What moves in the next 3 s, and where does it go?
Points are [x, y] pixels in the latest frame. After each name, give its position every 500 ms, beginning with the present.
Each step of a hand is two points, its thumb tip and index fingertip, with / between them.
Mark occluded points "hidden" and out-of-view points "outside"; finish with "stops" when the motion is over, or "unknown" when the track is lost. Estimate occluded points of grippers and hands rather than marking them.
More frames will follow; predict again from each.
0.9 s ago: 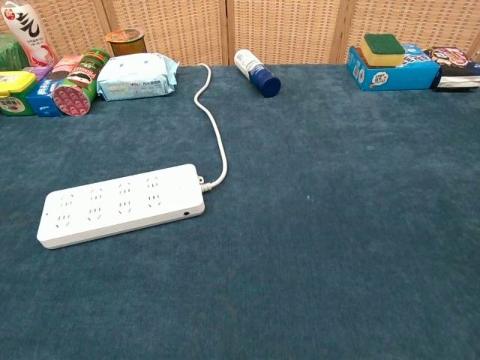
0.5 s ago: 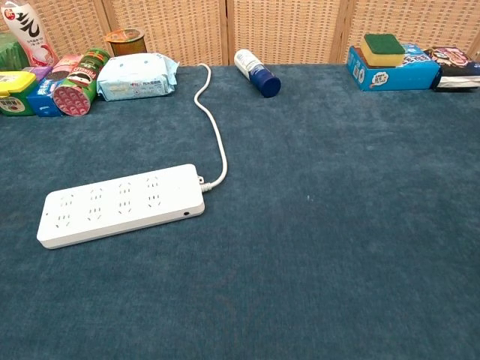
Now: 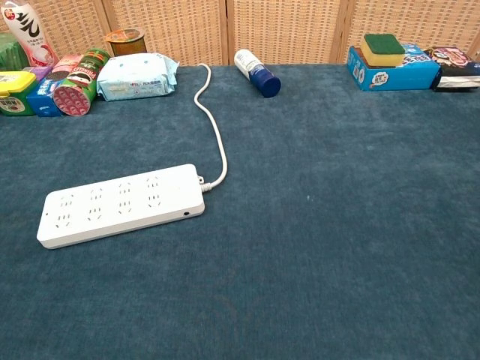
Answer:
left robot hand: outside [92, 182]/[130, 124] [137, 192]/[163, 158] [155, 198]/[174, 178] [159, 202]/[176, 186] [158, 191]/[176, 173] [91, 164]/[113, 101]

